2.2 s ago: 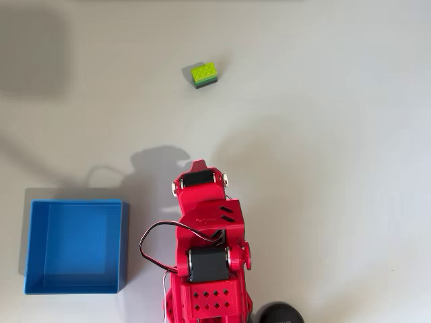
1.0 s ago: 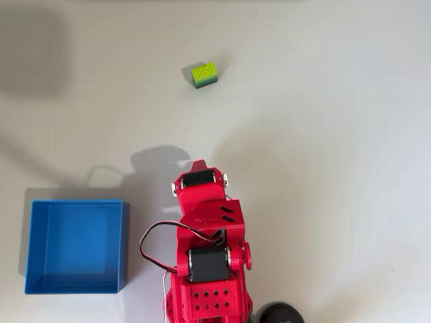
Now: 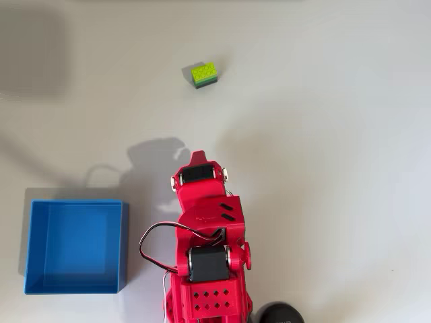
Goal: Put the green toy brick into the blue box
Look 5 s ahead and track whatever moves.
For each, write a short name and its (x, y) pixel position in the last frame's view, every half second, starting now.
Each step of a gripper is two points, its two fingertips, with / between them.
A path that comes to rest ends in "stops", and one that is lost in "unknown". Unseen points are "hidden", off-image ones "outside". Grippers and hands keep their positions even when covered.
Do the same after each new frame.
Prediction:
red robot gripper: (198, 151)/(199, 158) (206, 141)/(208, 149) (202, 98)/(208, 125) (206, 68)/(213, 103) (208, 55)/(214, 92) (205, 54)/(211, 91) (204, 57)/(210, 89) (201, 60)/(207, 87) (202, 65)/(207, 85) (188, 68)/(193, 87) (158, 78)/(164, 97)

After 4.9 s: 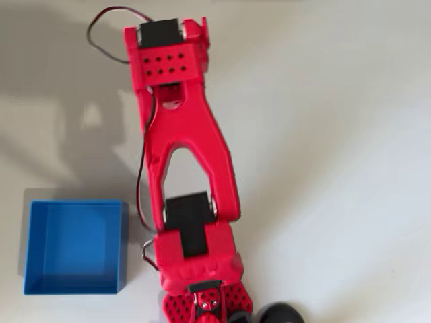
green toy brick: hidden hidden hidden (71, 216) (71, 227) (70, 231) (70, 230) (69, 231) hidden hidden (69, 231)
red robot gripper: (169, 71)/(174, 90) (113, 116)/(123, 133) (68, 180)/(85, 194) (60, 211)/(79, 222) (61, 222)/(80, 233) (55, 224)/(80, 237) (40, 220)/(75, 237) (24, 221)/(60, 238) (16, 206)/(48, 223) (81, 157)/(99, 172) (174, 115)/(178, 128)

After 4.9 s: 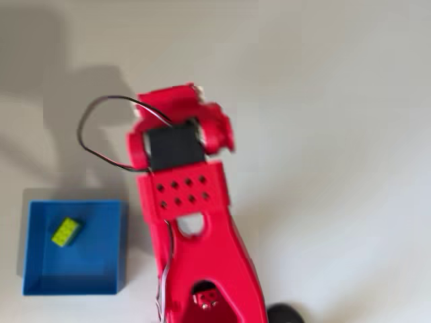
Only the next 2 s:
red robot gripper: (169, 105)/(173, 119) (195, 153)/(197, 161) (199, 177)/(200, 183) stops

